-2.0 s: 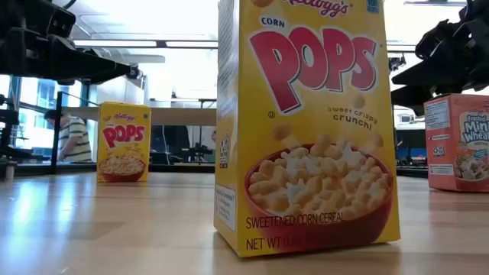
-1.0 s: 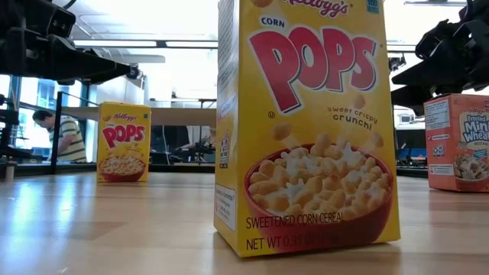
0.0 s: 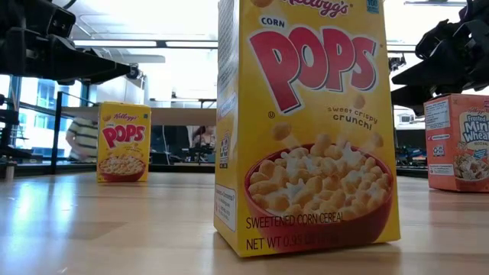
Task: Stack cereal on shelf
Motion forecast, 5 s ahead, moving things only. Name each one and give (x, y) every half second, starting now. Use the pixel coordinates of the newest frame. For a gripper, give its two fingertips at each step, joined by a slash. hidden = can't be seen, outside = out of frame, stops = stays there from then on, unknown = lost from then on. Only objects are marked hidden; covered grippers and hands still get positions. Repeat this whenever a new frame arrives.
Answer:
robot's right gripper: (387, 94)/(376, 110) (387, 94)/(376, 110) (387, 94)/(376, 110) (387, 94)/(376, 110) (387, 94)/(376, 110) (387, 94)/(376, 110) (387, 94)/(376, 110) (386, 94)/(376, 109) (382, 45)/(369, 68) outside/(370, 22) (340, 2)/(339, 32)

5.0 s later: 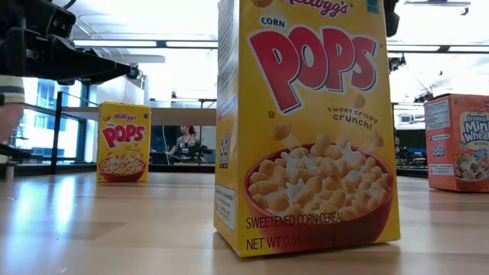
robot's right gripper: (340, 2)/(339, 32) (320, 32)/(328, 55) (324, 72)/(337, 90) (322, 91)/(336, 105) (322, 114)/(338, 125) (329, 130)/(343, 136) (335, 131)/(346, 137) (337, 132)/(346, 136) (347, 110)/(354, 117) (347, 68)/(354, 78) (310, 52)/(316, 60)

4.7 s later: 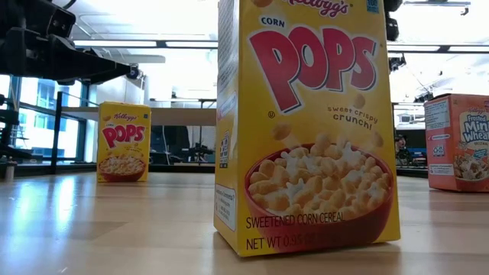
blue cereal box: hidden hidden hidden hidden (226, 28) (225, 70) (228, 87) (228, 88) (224, 89) (219, 91) (219, 91)
robot's right gripper: (333, 59)/(339, 68) (291, 39)/(296, 46) outside outside (239, 32)/(242, 32) (237, 71)/(239, 70) (239, 89)/(240, 87) (239, 91)/(240, 90) (237, 92)/(239, 90) (242, 92)/(244, 90) (234, 84)/(237, 85)

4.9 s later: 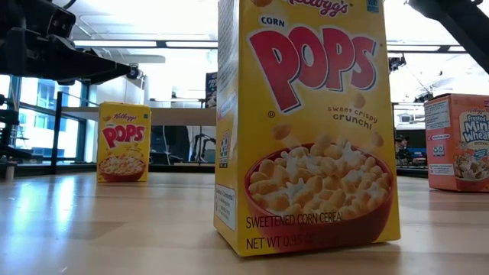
robot's left gripper: (131, 70)/(117, 67) (131, 70)/(117, 67) (131, 70)/(117, 67) (131, 70)/(117, 67) (131, 70)/(117, 67) (131, 70)/(117, 67) (131, 70)/(117, 67) (132, 58)/(119, 46) (134, 51)/(126, 33) stops
robot's right gripper: (239, 85)/(243, 86) (220, 86)/(224, 88) (222, 96)/(227, 96) (223, 97)/(228, 96) (219, 83)/(224, 84) (226, 45)/(230, 48) (256, 14)/(258, 20) outside outside outside outside

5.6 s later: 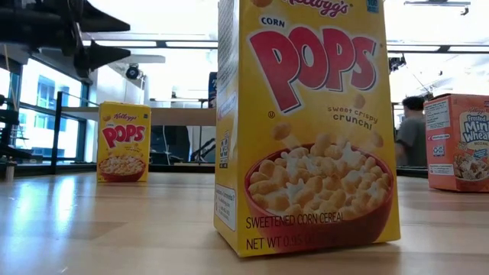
yellow Corn Pops box: (124, 142) (124, 142) (124, 142) (124, 142) (124, 142) (124, 142) (124, 142) (124, 142) (147, 96) (171, 60) (172, 54)
robot's left gripper: (132, 53)/(131, 30) (137, 49)/(141, 29) (140, 62)/(143, 41) (137, 78)/(139, 62) (129, 104)/(133, 95) (126, 121)/(130, 117) (123, 129)/(125, 127) (124, 128)/(125, 127) (149, 86)/(147, 82) (169, 52)/(168, 50) (168, 47)/(168, 47)
robot's right gripper: outside outside outside (357, 18)/(360, 27) (355, 26)/(358, 36) (355, 26)/(358, 35) (355, 26)/(358, 35) (355, 26)/(358, 35) (355, 26)/(358, 36) (354, 41)/(357, 49) (349, 47)/(352, 55)

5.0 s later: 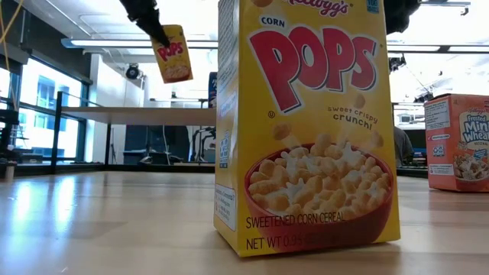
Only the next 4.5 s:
yellow Corn Pops box: (172, 54) (171, 79) (174, 83) (174, 82) (175, 83) (174, 86) (173, 88) (171, 89) stops
robot's left gripper: (168, 47)/(168, 47) (170, 71)/(169, 73) (173, 73)/(171, 75) (174, 72)/(172, 75) (174, 72)/(173, 75) (176, 78)/(174, 80) (169, 82)/(166, 84) stops

